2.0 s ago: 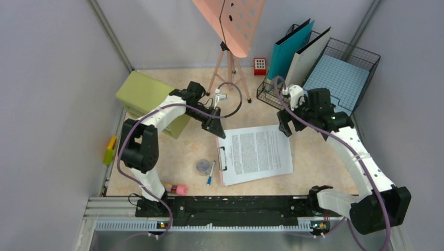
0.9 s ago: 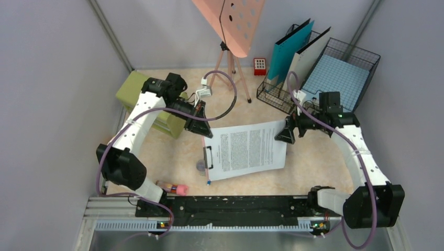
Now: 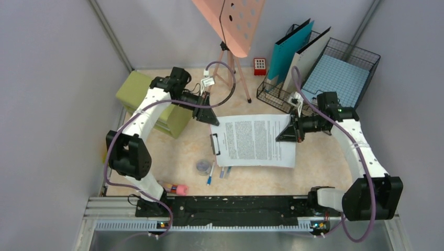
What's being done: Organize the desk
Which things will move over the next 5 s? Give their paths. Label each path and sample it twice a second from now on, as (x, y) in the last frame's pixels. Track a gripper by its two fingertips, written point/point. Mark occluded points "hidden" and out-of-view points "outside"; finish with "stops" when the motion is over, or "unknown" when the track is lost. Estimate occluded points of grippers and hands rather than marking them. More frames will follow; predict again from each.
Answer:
pink clipboard with printed papers: (253, 141) (259, 130) (264, 122) (265, 120) (262, 115) (263, 109) (275, 102) (286, 96) (289, 97) (288, 103) (297, 102)
black wire desk organizer: (318, 85) (318, 85) (318, 85) (318, 85) (318, 85) (318, 85) (318, 85) (318, 85) (318, 86) (317, 89) (314, 92)
off-white folder: (305, 60) (305, 60) (305, 60) (305, 60) (305, 60) (305, 60) (305, 60) (305, 60) (306, 61) (306, 64) (303, 68)
light blue clipboard: (335, 85) (335, 85) (335, 85) (335, 85) (335, 85) (335, 85) (335, 85) (335, 85) (335, 87) (335, 92) (329, 97)
robot's left gripper: (219, 123)/(219, 124) (215, 109)/(220, 112) (216, 113)/(220, 115) (238, 116)/(239, 117) (238, 112)/(237, 112) (233, 107)/(233, 107) (258, 89)/(258, 88) (269, 80)/(270, 79) (263, 100)/(264, 99) (262, 98)/(262, 97) (269, 101)/(270, 100)
robot's right gripper: (276, 139)/(276, 139) (279, 127)/(279, 127) (284, 119)/(284, 119) (286, 116)/(286, 116) (301, 103)/(306, 102) (337, 86)/(354, 87) (363, 75)/(382, 80) (360, 89)/(374, 95) (356, 98)/(359, 99) (354, 105)/(356, 107) (340, 107)/(351, 115)

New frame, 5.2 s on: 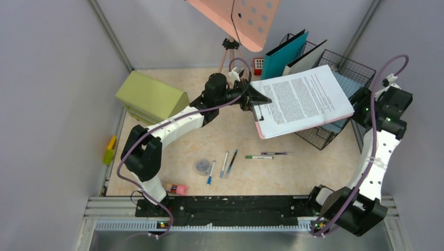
pink clipboard with printed papers: (302, 102) (294, 94) (288, 82) (286, 76) (294, 80) (301, 83) (312, 80) (330, 81) (345, 93) (342, 98) (338, 97)
robot's left gripper: (271, 102)/(272, 101) (270, 96)/(270, 95) (253, 70)/(253, 69) (261, 77)/(261, 76) (266, 75)/(266, 74) (275, 84)/(275, 82) (279, 88)/(279, 86) (277, 98)/(281, 91) (260, 98)/(267, 93) (256, 103)/(264, 101) (254, 102)/(263, 102)
robot's right gripper: (340, 105)/(353, 115) (361, 87)/(378, 97) (328, 92)/(335, 101) (314, 93)/(317, 99) (309, 97)/(312, 103) (306, 95)/(308, 101) (311, 96)/(311, 96) (332, 93)/(332, 93) (347, 104)/(347, 104) (346, 109)/(346, 109) (350, 104)/(350, 104)

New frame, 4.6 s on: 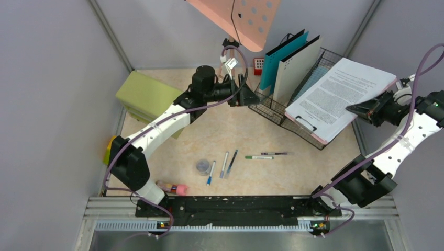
pink clipboard with printed papers: (341, 100) (338, 96) (335, 93) stops
robot's left gripper: (255, 102)/(263, 101) (254, 101)/(262, 102) (254, 103)/(262, 103) (254, 103)/(262, 103) (260, 103)/(268, 103) (272, 105)/(281, 106) (292, 120)/(303, 119) (284, 121)/(298, 127) (273, 103)/(280, 126) (293, 103)/(289, 125) (310, 113)/(302, 133)
robot's right gripper: (348, 108)/(348, 108) (348, 101)/(348, 101) (348, 94)/(348, 94) (349, 93)/(350, 98) (356, 84)/(361, 93) (357, 87)/(365, 96) (357, 89)/(367, 96) (354, 94)/(367, 99) (349, 104)/(361, 110) (356, 100)/(363, 109) (365, 94)/(373, 101)

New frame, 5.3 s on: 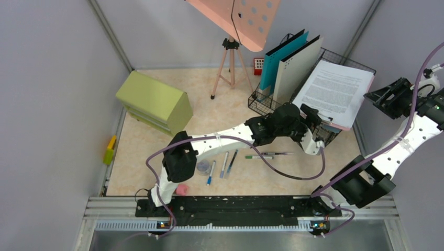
pink clipboard with printed papers: (333, 94) (333, 92) (334, 90) (333, 90) (332, 91) (331, 91) (329, 91) (327, 93) stops
robot's left gripper: (317, 112)/(309, 129) (324, 113)/(321, 118) (319, 110)/(319, 110) (319, 109)/(319, 109) (317, 110)/(317, 110) (316, 110)/(316, 110) (315, 110)/(315, 110) (313, 113)/(313, 113) (310, 113)/(308, 114) (302, 107)/(296, 117) (290, 98)/(288, 118)
robot's right gripper: (366, 95)/(374, 103) (369, 96)/(378, 104) (369, 97)/(378, 104) (368, 99)/(376, 106) (363, 95)/(369, 100) (338, 88)/(343, 90) (334, 101)/(338, 101) (337, 105)/(340, 105) (335, 108)/(338, 108) (336, 87)/(341, 87) (312, 86)/(315, 86)

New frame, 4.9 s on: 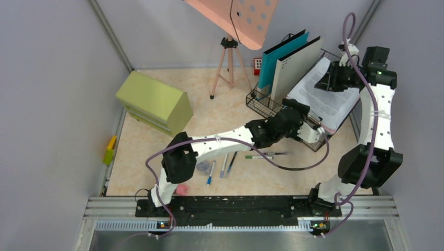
pink clipboard with printed papers: (324, 95) (323, 97) (323, 98) (323, 98) (323, 98) (323, 98) (323, 97) (323, 95) (324, 95) (326, 94) (334, 85)
light blue clipboard: (321, 101) (321, 101) (321, 101) (321, 101) (321, 101) (321, 101) (321, 101) (321, 101) (321, 101) (323, 100) (329, 90)
robot's left gripper: (294, 101)/(290, 121) (260, 89)/(268, 111) (244, 95)/(254, 115) (237, 96)/(248, 115) (231, 95)/(243, 115) (220, 93)/(234, 110) (199, 99)/(215, 115) (192, 103)/(209, 118) stops
robot's right gripper: (315, 86)/(318, 86) (296, 94)/(299, 93) (298, 95)/(301, 94) (300, 95)/(303, 94) (294, 96)/(297, 95) (298, 96)/(301, 95) (301, 89)/(314, 85) (330, 108)/(347, 106) (334, 129)/(351, 130) (341, 119)/(348, 120) (363, 106)/(364, 106)

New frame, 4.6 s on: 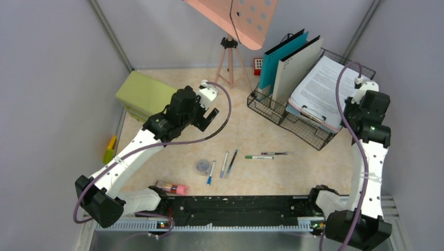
pink clipboard with printed papers: (326, 94) (336, 81) (336, 71) stops
black wire desk organizer: (312, 94) (312, 85) (311, 78) stops
green drawer box: (154, 103) (154, 103) (154, 103) (154, 103) (154, 103) (154, 103) (154, 103) (154, 103) (154, 103) (158, 107) (164, 112)
light blue clipboard: (323, 100) (330, 87) (331, 77) stops
robot's left gripper: (191, 103)/(208, 117) (190, 104)/(207, 118) (189, 105)/(206, 118) (188, 104)/(205, 118) (181, 103)/(200, 116) (147, 111)/(170, 119) (119, 103)/(142, 101) (108, 78)/(129, 73) (114, 83)/(131, 74) (125, 86)/(139, 80) (132, 97)/(146, 91)
robot's right gripper: (345, 117)/(349, 118) (364, 101)/(365, 101) (364, 84)/(365, 83) (363, 86)/(370, 85) (358, 77)/(381, 75) (299, 89)/(319, 79) (234, 116)/(245, 98) (198, 112)/(209, 97) (192, 120)/(202, 107) (189, 123)/(198, 111) (192, 122)/(202, 111)

